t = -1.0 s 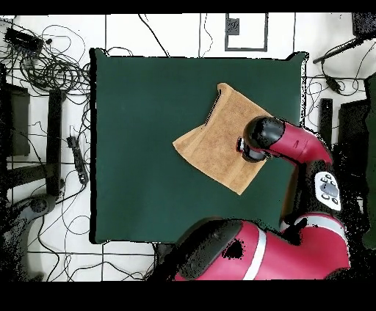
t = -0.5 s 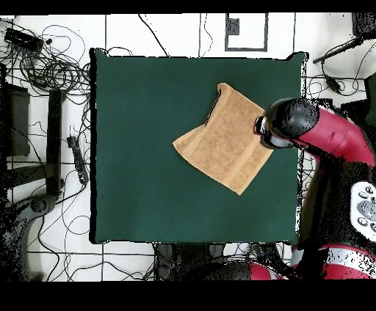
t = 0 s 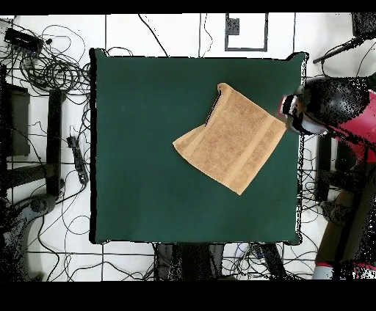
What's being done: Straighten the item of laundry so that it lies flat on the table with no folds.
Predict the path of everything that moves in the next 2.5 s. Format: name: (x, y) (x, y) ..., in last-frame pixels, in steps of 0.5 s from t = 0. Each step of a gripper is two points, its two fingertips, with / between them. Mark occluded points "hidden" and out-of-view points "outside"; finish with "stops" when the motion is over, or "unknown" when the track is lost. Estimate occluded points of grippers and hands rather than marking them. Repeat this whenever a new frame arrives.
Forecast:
gripper: (292, 110)/(306, 114) (298, 106)/(313, 110) (285, 110)/(297, 113) (274, 123)/(285, 125) (276, 117)/(287, 119) (275, 114)/(287, 116)

